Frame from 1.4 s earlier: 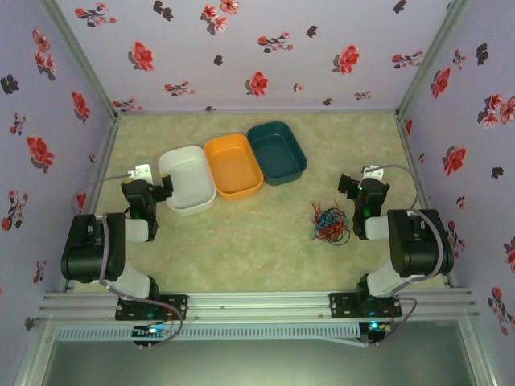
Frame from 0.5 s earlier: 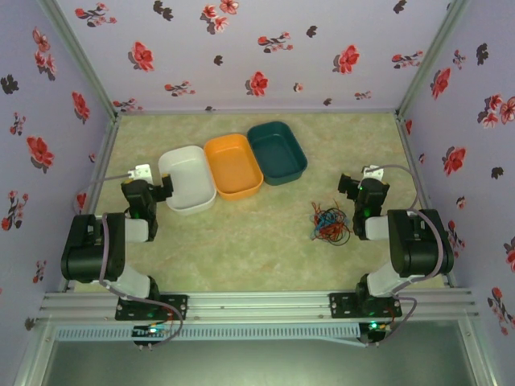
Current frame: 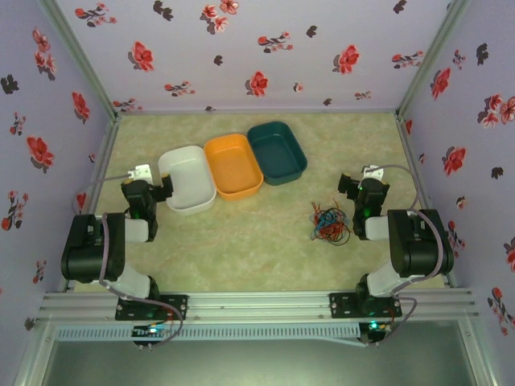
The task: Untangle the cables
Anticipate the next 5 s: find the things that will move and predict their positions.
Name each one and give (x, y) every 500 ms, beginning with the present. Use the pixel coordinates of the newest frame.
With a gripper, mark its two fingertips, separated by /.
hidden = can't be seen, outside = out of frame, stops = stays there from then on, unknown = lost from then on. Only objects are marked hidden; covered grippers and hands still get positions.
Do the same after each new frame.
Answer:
blue cable: (330, 220) (330, 220) (330, 220) (330, 220) (330, 220) (323, 222) (305, 220) (298, 220) stops
blue cable: (323, 223) (323, 223) (323, 223) (323, 223) (323, 223) (316, 224) (297, 221) (289, 220) stops
red cable: (329, 224) (329, 224) (329, 224) (329, 224) (329, 224) (323, 225) (303, 221) (295, 220) stops
black cable: (332, 226) (332, 226) (332, 226) (332, 226) (332, 226) (323, 227) (303, 222) (295, 221) stops
robot's left gripper: (134, 180)/(162, 175) (131, 184)/(159, 177) (119, 173)/(149, 164) (153, 156)/(182, 150) (195, 149)/(222, 150) (202, 148)/(230, 150) (207, 150)/(234, 153) (215, 152)/(243, 157) (245, 171)/(270, 181) (268, 189)/(288, 206) (278, 190)/(297, 209)
robot's right gripper: (349, 175)/(376, 181) (355, 170)/(383, 177) (370, 165)/(398, 179) (364, 183)/(391, 199) (336, 209)/(359, 223) (319, 216)/(330, 223) (302, 211)/(304, 212) (294, 211)/(300, 213) (304, 206)/(315, 208) (318, 205)/(328, 210) (320, 215)/(330, 221)

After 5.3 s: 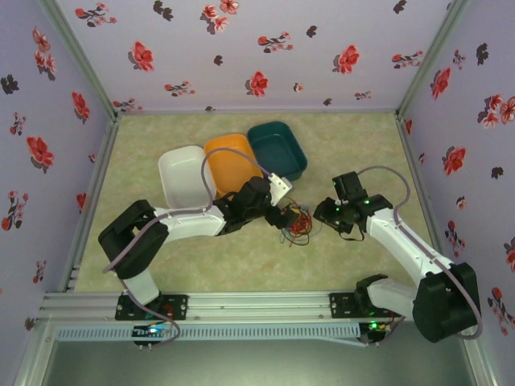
blue cable: (299, 220) (299, 220) (299, 220) (301, 216) (311, 197) (321, 179) (332, 160) (344, 135) (354, 119) (366, 110) (373, 106)
blue cable: (291, 222) (291, 222) (291, 222) (293, 220) (300, 211) (307, 203) (311, 200) (313, 207) (310, 213) (313, 221) (322, 221)
red cable: (298, 222) (298, 222) (298, 222) (299, 221) (307, 216) (314, 211) (317, 212) (319, 215) (321, 217) (327, 223) (333, 226)
black cable: (297, 224) (297, 224) (297, 224) (298, 222) (304, 215) (310, 208) (311, 211) (313, 215) (313, 219) (317, 225) (328, 226)
robot's left gripper: (279, 192)/(297, 211) (281, 195)/(296, 212) (282, 199)/(295, 212) (285, 203)/(291, 208) (282, 208)/(282, 208) (274, 200)/(281, 206) (266, 182)/(289, 201) (272, 169)/(295, 190) (283, 169)/(303, 191) (294, 180)/(310, 201) (309, 192)/(316, 203)
robot's right gripper: (318, 216)/(328, 221) (318, 222)/(327, 227) (314, 224)/(323, 230) (319, 228)/(320, 228) (335, 185)/(336, 186) (340, 155)/(341, 155) (355, 121)/(356, 121) (368, 85)/(368, 85) (377, 57)/(378, 57) (412, 26)/(413, 26) (424, 5)/(425, 5)

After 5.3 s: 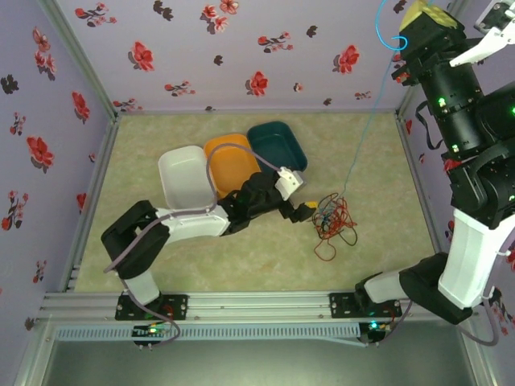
blue cable: (373, 103) (355, 101) (355, 108) (354, 115) (329, 102) (301, 86) (291, 87) (287, 104) (284, 125) (281, 143) (280, 151)
blue cable: (326, 215) (323, 210) (311, 211) (299, 213) (291, 214) stops
red cable: (333, 225) (327, 226) (320, 228) (313, 229) (309, 229) stops
black cable: (332, 220) (331, 220) (325, 219) (319, 218) stops
robot's left gripper: (300, 179)/(316, 203) (329, 180)/(343, 206) (322, 202)/(326, 207) (289, 206)/(297, 217) (260, 187)/(282, 208) (230, 176)/(258, 192) (215, 169)/(246, 182) (201, 165)/(233, 171) stops
robot's right gripper: (416, 5)/(417, 5) outside outside (413, 0)/(414, 0) (352, 5)/(353, 5) (320, 20)/(321, 20) (305, 34)/(305, 34) (301, 67)/(302, 67) (292, 103)/(293, 103) (288, 127)/(288, 127) (289, 137)/(291, 137)

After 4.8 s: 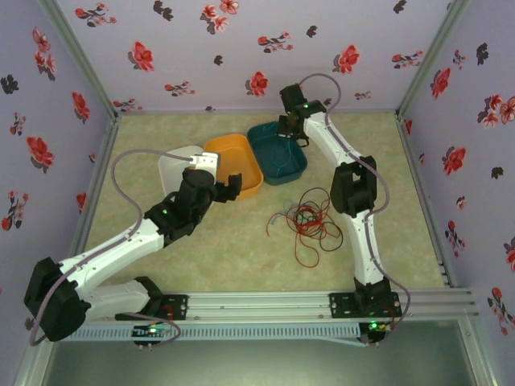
blue cable: (286, 214) (286, 214) (286, 214) (286, 214) (286, 214) (286, 214) (286, 213) (288, 208) (289, 198) (289, 188) (283, 178)
robot's left gripper: (203, 168)/(234, 172) (204, 168)/(235, 171) (215, 167)/(245, 172) (248, 175)/(271, 179) (274, 189)/(290, 192) (280, 201)/(287, 203) (282, 202)/(288, 204) (282, 198)/(282, 198) (285, 177)/(285, 177) (285, 170)/(285, 170) (284, 164)/(284, 164)
robot's right gripper: (288, 134)/(289, 134) (288, 143)/(296, 144) (299, 144)/(316, 146) (312, 183)/(341, 190) (314, 206)/(341, 216) (313, 207)/(339, 218) (313, 206)/(339, 218) (317, 207)/(343, 220) (319, 192)/(345, 204) (301, 182)/(322, 187) (292, 186)/(303, 188)

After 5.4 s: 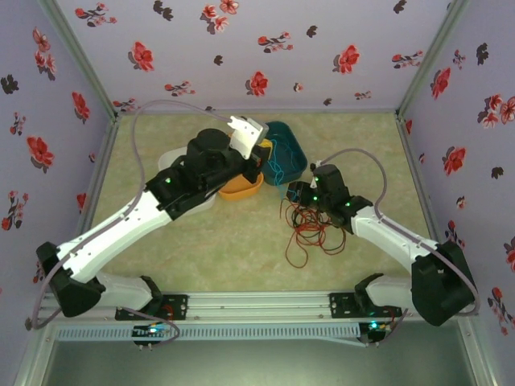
blue cable: (278, 170) (278, 160) (278, 159) (273, 156) (262, 151) (249, 144) (237, 137) (243, 129) (252, 115) (280, 107) (281, 108)
robot's left gripper: (270, 144)/(270, 144) (264, 135)/(264, 135) (266, 135)/(266, 135) (262, 136)/(263, 136) (233, 133)/(233, 133) (225, 136)/(225, 136) (213, 130)/(213, 130) (221, 114)/(221, 114) (258, 75)/(258, 75) (263, 43)/(263, 43) (269, 66)/(269, 66)
robot's right gripper: (290, 189)/(302, 192) (293, 181)/(307, 184) (282, 186)/(297, 183) (285, 178)/(289, 178) (314, 171)/(314, 171) (326, 174)/(336, 181) (348, 189)/(368, 203) (353, 191)/(378, 209) (350, 188)/(377, 206) (346, 187)/(373, 204) (344, 187)/(371, 204)

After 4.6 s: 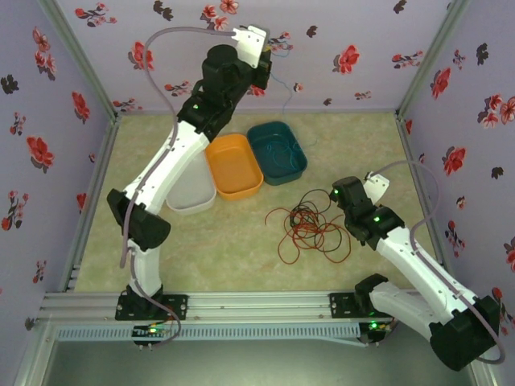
blue cable: (286, 106) (280, 109) (273, 112) (274, 121) (276, 134) (277, 146) (277, 152) stops
robot's left gripper: (264, 46)/(265, 46) (270, 68)/(270, 68) (269, 64)/(269, 64) (273, 68)/(273, 68) (274, 94)/(274, 94) (272, 124)/(272, 124) (265, 129)/(275, 132) (257, 123)/(282, 129) (251, 129)/(279, 138) (268, 179)/(292, 192) (287, 197)/(305, 212)
robot's right gripper: (345, 187)/(372, 204) (344, 186)/(370, 203) (341, 186)/(368, 203) (340, 186)/(367, 203) (340, 186)/(367, 203) (340, 186)/(367, 203) (340, 186)/(367, 203) (340, 186)/(367, 203) (332, 191)/(354, 202) (334, 207)/(350, 216) (350, 222)/(364, 233)

